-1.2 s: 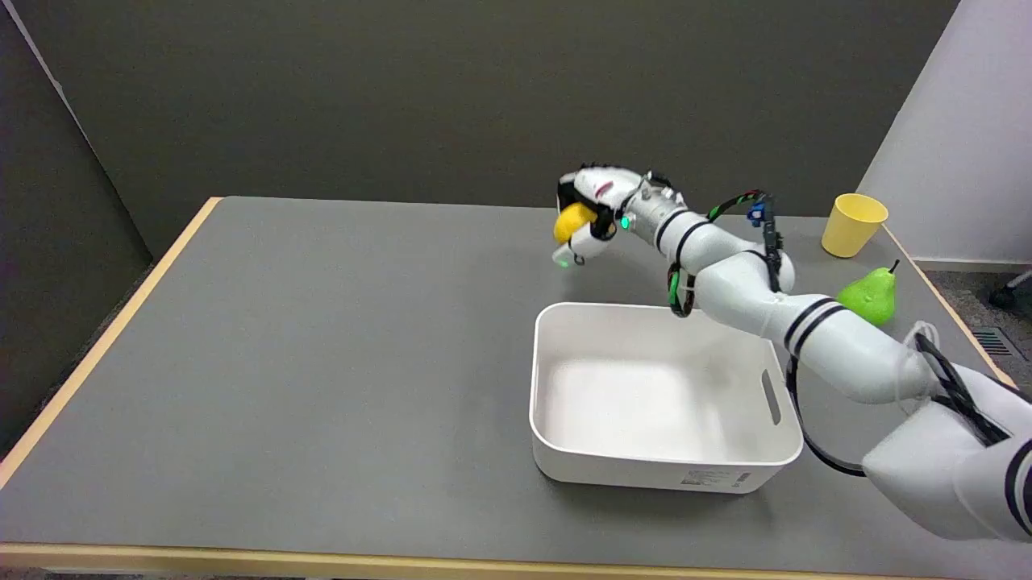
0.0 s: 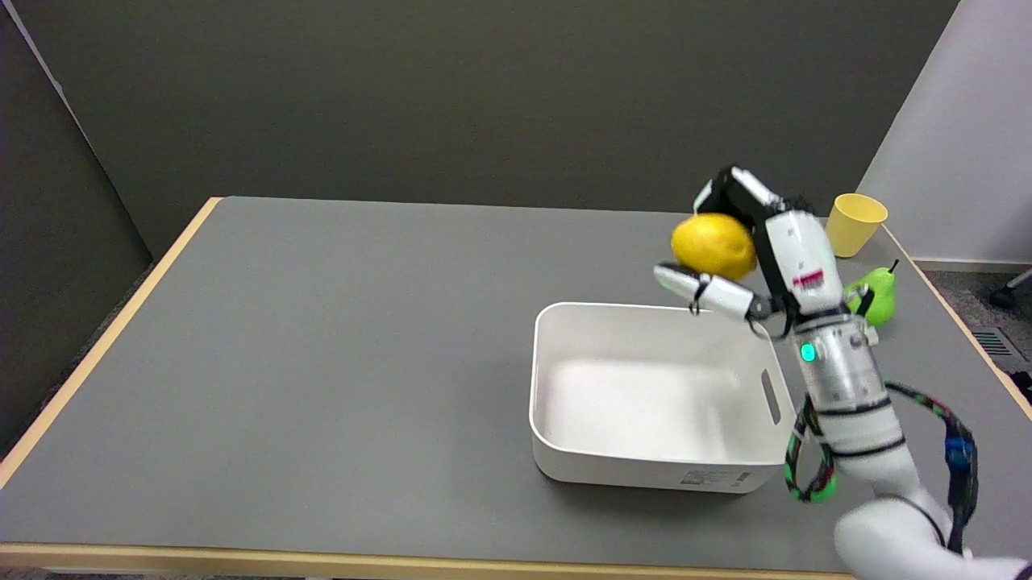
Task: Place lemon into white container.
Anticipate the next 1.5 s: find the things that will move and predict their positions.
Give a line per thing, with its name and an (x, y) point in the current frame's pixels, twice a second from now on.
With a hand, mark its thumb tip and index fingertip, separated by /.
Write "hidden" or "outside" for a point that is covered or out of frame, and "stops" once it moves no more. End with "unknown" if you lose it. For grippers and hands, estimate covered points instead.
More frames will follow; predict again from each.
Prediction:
yellow lemon: (714, 246) (699, 341) (710, 411) (737, 427)
white five-fingered robot hand: (656, 271)/(697, 213) (649, 322)/(691, 247) (685, 296)/(741, 194) (742, 258)/(805, 160)

